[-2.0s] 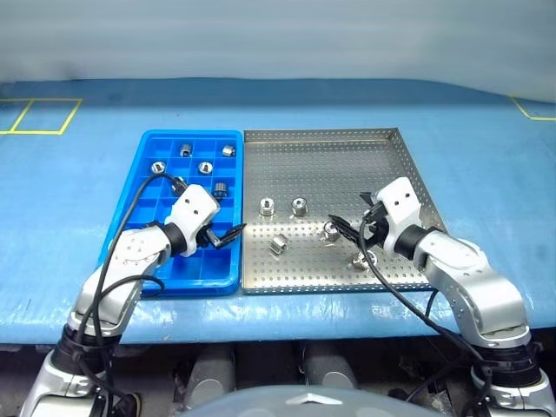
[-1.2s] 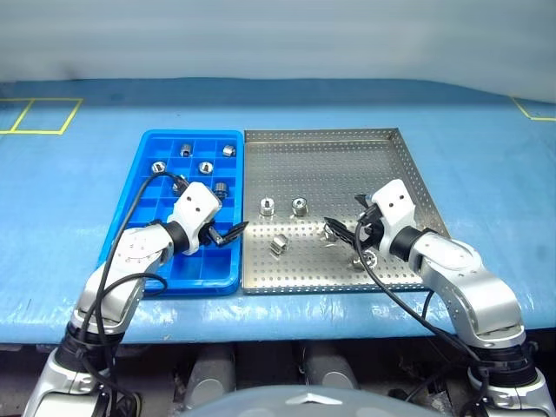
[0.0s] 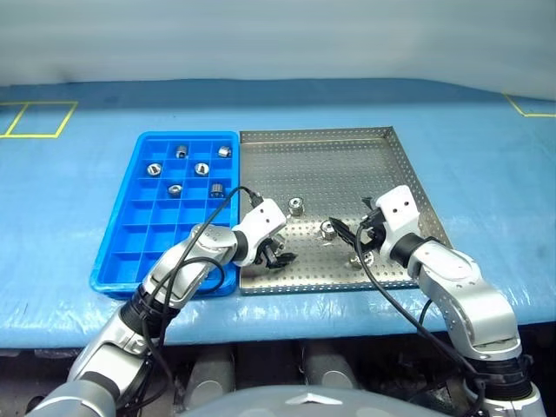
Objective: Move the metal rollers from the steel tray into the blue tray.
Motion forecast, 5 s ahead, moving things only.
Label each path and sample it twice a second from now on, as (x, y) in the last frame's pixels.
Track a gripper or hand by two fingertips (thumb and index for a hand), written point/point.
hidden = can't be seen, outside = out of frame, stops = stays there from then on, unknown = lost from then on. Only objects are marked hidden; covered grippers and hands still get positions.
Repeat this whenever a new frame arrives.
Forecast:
metal roller: (277, 243) (272, 236) (243, 208) (174, 193) (137, 203) (148, 202) (151, 210) (142, 216) stops
metal roller: hidden hidden (266, 207) (273, 207) (275, 207) (276, 207) (272, 207) (265, 207) (268, 211) (298, 220) (304, 241)
metal roller: (296, 206) (296, 206) (298, 206) (305, 208) (308, 208) (308, 208) (305, 207) (297, 206) stops
metal roller: (328, 229) (328, 229) (330, 230) (338, 232) (340, 233) (340, 233) (337, 232) (330, 229) stops
metal roller: (361, 258) (361, 258) (363, 259) (369, 263) (371, 264) (371, 264) (369, 262) (362, 258) stops
left gripper: (297, 255)/(282, 231) (288, 242)/(277, 229) (266, 211)/(252, 199) (188, 194)/(176, 187) (148, 198)/(132, 197) (160, 191)/(140, 190) (215, 190)/(188, 187) (279, 199)/(258, 193) (278, 211)/(260, 200) (277, 208)/(259, 198) (281, 207)/(262, 197)
right gripper: (329, 218)/(361, 199) (331, 214)/(365, 195) (313, 230)/(342, 206) (294, 236)/(319, 207) (293, 237)/(317, 209) (293, 236)/(318, 209) (303, 234)/(330, 208) (311, 236)/(339, 211) stops
human hand: outside outside outside (550, 306)/(540, 295) (550, 314)/(542, 300) (546, 310)/(539, 296) (505, 273)/(499, 261) (415, 216)/(409, 207) (275, 209)/(265, 202) (299, 216)/(291, 211) (371, 182)/(366, 182)

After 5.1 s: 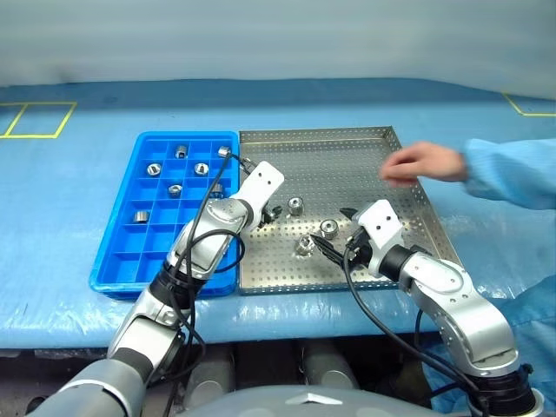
metal roller: (141, 216) (133, 221) (123, 227) (119, 229) (119, 229) hidden (154, 209) (156, 208) (153, 209) (140, 217) (132, 222)
metal roller: (305, 245) (297, 243) (289, 243) (281, 233) (261, 217) (197, 214) (144, 237) (133, 253) hidden (126, 271) (120, 276)
metal roller: (295, 206) (288, 205) (279, 204) (276, 204) (278, 204) (289, 206) (306, 208) (308, 208) (306, 207) (295, 206) (288, 205)
metal roller: (328, 228) (322, 227) (314, 225) (310, 224) (312, 225) (318, 228) hidden hidden hidden (327, 229) (321, 228)
metal roller: (361, 257) (355, 254) (347, 251) (343, 249) (343, 249) hidden hidden hidden hidden hidden hidden
metal roller: hidden hidden (367, 208) (366, 208) (368, 208) (380, 214) (399, 224) (401, 226) (399, 224) (386, 216) (378, 214)
left gripper: (281, 207)/(262, 196) (297, 224)/(278, 211) (303, 242)/(286, 228) (302, 235)/(286, 222) (284, 222)/(272, 208) (222, 214)/(208, 204) (169, 229)/(151, 222) (176, 233)/(150, 225) (253, 199)/(228, 186) (298, 206)/(277, 191) (299, 209)/(283, 197)
right gripper: (309, 234)/(339, 209) (310, 239)/(340, 214) (309, 246)/(340, 220) (309, 246)/(340, 218) (301, 246)/(330, 217) (277, 252)/(301, 219) (271, 256)/(292, 221) (271, 256)/(291, 222) (278, 252)/(300, 219) (289, 251)/(314, 220) (291, 251)/(317, 221)
human hand: (386, 175)/(381, 176) (455, 194)/(452, 193) (478, 210)/(476, 209) (481, 211)/(479, 210) (484, 213)/(481, 212) (499, 224)/(496, 224) (521, 244)/(520, 243) (524, 247)/(523, 246) (520, 243)/(518, 241) (505, 228)/(503, 228) (496, 222)/(493, 221)

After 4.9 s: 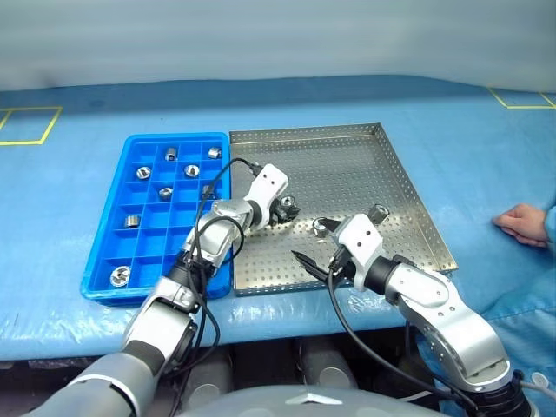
metal roller: (132, 222) (132, 222) (132, 222) hidden hidden hidden (150, 211) (146, 213) stops
metal roller: (120, 276) (120, 276) (120, 276) hidden hidden (133, 268) hidden hidden hidden (126, 270) hidden
metal roller: (288, 205) (288, 204) (284, 193) (222, 197) (180, 218) (168, 223) hidden hidden hidden (162, 235) hidden
metal roller: (321, 228) (321, 228) (321, 228) (328, 229) hidden hidden (335, 231) (324, 225) (308, 216) (292, 208) (283, 224)
metal roller: (378, 214) (378, 214) (378, 214) (386, 217) (393, 221) (393, 221) (396, 222) (392, 220) stops
left gripper: (300, 209)/(282, 197) (298, 206)/(284, 197) (296, 195)/(281, 186) (237, 202)/(221, 191) (195, 220)/(176, 212) (183, 226)/(164, 215) (254, 216)/(225, 195) (287, 223)/(260, 197) (288, 228)/(262, 201) (288, 234)/(264, 206) (275, 232)/(250, 205)
right gripper: (291, 251)/(317, 221) (289, 251)/(315, 220) (288, 249)/(314, 219) (283, 251)/(307, 220) (281, 252)/(303, 220) (281, 251)/(305, 219) (299, 240)/(325, 212) (312, 235)/(340, 212) (313, 235)/(340, 216) (314, 235)/(341, 219) (301, 238)/(326, 222)
human hand: (496, 222)/(493, 221) (495, 222)/(493, 221) (495, 222)/(493, 221) (505, 228)/(502, 228) (513, 235)/(510, 234) (513, 236)/(511, 235) (517, 238)/(514, 237) (464, 231)/(459, 227) (381, 223)/(371, 215) (297, 215)/(282, 203) (364, 240)/(350, 230)

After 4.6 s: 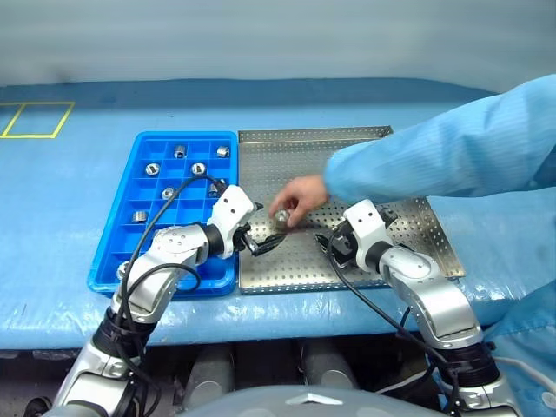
metal roller: (140, 216) (143, 215) (147, 213) (149, 212) hidden hidden (165, 204) (162, 206) (154, 209) (148, 213) hidden
metal roller: (162, 235) hidden hidden hidden (171, 233) (178, 229) (184, 227) (181, 228) (173, 232) (168, 234) (169, 233)
metal roller: (281, 219) (283, 225) (285, 231) (280, 229) (244, 201) (208, 203) (205, 207) (211, 207) hidden (196, 209) (196, 209)
metal roller: hidden hidden hidden hidden hidden hidden (381, 269) (380, 269) (372, 266) (367, 262) (368, 263)
metal roller: (387, 216) (390, 218) (393, 220) (396, 222) (397, 223) (406, 229) (412, 232) (412, 232) hidden (381, 222) (319, 229)
left gripper: (287, 234)/(263, 206) (273, 231)/(247, 205) (259, 228)/(230, 205) (245, 226)/(215, 204) (219, 223)/(185, 203) (212, 235)/(178, 213) (219, 242)/(186, 220) (231, 239)/(199, 216) (276, 231)/(246, 207) (288, 231)/(261, 204) (256, 217)/(226, 193)
right gripper: (314, 235)/(341, 219) (297, 239)/(322, 223) (280, 243)/(304, 226) (267, 238)/(286, 223) (235, 210)/(252, 193) (203, 212)/(218, 195) (200, 213)/(215, 197) (228, 208)/(248, 194) (336, 214)/(359, 203) (365, 214)/(385, 201) (304, 228)/(323, 213)
human hand: (290, 225)/(270, 215) (383, 244)/(369, 234) (475, 263)/(469, 254) (533, 277)/(529, 268) (533, 278)/(530, 270) (543, 291)/(539, 281) (549, 300)/(545, 291) (544, 300)/(541, 291) (533, 288)/(528, 277) (524, 278)/(518, 268) (524, 279)/(517, 268)

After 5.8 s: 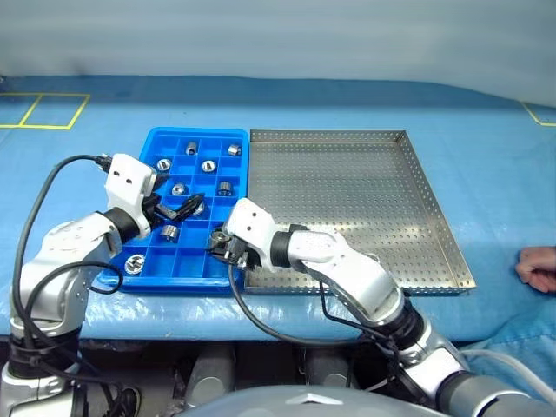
metal roller: hidden (153, 209) hidden (149, 211) (141, 215) (141, 215) (142, 215) (142, 215) hidden hidden (156, 208)
metal roller: (197, 208) (200, 207) (201, 207) hidden (196, 204) (240, 190) (317, 228) (316, 230) (328, 230) (327, 229) hidden
metal roller: (369, 263) (370, 265) (370, 266) (367, 264) (361, 258) (361, 258) (355, 247) (304, 208) (244, 227) (226, 235) (228, 236)
metal roller: (220, 241) (204, 256) (194, 266) (189, 265) (186, 269) hidden hidden (186, 271) (194, 266) stops
left gripper: (204, 195)/(169, 176) (198, 207)/(163, 190) (204, 206)/(170, 189) (243, 215)/(212, 195) (280, 230)/(253, 206) (289, 244)/(264, 217) (278, 239)/(253, 214) (240, 224)/(212, 202) (210, 223)/(176, 203) (214, 223)/(181, 203) (261, 225)/(231, 201)
right gripper: (207, 250)/(225, 231) (194, 261)/(210, 245) (200, 255)/(216, 239) (274, 217)/(297, 207) (333, 230)/(357, 219) (348, 253)/(364, 241) (343, 245)/(360, 235) (287, 199)/(308, 194) (229, 224)/(249, 216) (215, 237)/(237, 224) (269, 209)/(293, 198)
human hand: (524, 280)/(517, 269) (528, 285)/(521, 275) (448, 194)/(444, 190) (250, 172)/(242, 169) (199, 202)/(189, 199) (248, 182)/(240, 173) (373, 193)/(367, 190) (507, 251)/(504, 247) (548, 279)/(545, 275) (552, 285)/(549, 280) (551, 284)/(547, 277)

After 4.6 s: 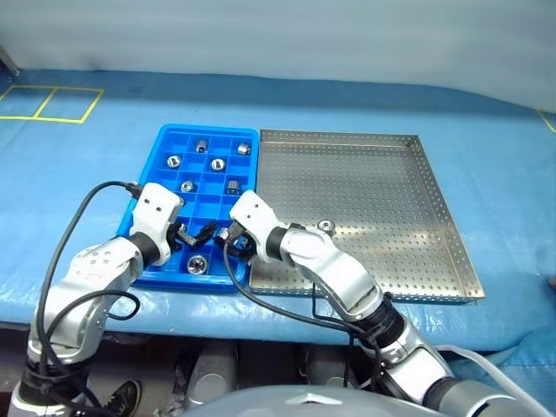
metal roller: (178, 229) hidden (162, 235) (162, 235) (163, 235) (163, 235) hidden (170, 233) (177, 229) (182, 228) hidden
metal roller: (326, 228) hidden (313, 227) (317, 228) (324, 224) (322, 213) (286, 201) (244, 202) (217, 211) (215, 203) hidden
metal roller: (197, 264) (197, 264) hidden hidden hidden hidden (187, 271) (192, 268) (197, 264) stops
left gripper: (216, 223)/(184, 202) (267, 228)/(238, 204) (285, 238)/(259, 212) (281, 242)/(255, 215) (281, 242)/(255, 215) (267, 236)/(240, 211) (235, 223)/(203, 201) (214, 215)/(180, 193) (211, 226)/(179, 204) (218, 231)/(187, 210) (254, 212)/(222, 191)
right gripper: (215, 238)/(237, 224) (274, 214)/(298, 203) (295, 229)/(316, 217) (308, 228)/(323, 218) (315, 219)/(331, 210) (310, 209)/(327, 201) (269, 195)/(288, 185) (228, 198)/(247, 185) (202, 209)/(221, 196) (198, 199)/(219, 187) (300, 195)/(322, 180)
human hand: (553, 285)/(549, 281) (549, 282)/(543, 273) (540, 277)/(531, 260) (538, 280)/(531, 260) (538, 281)/(532, 262) outside outside outside outside outside outside

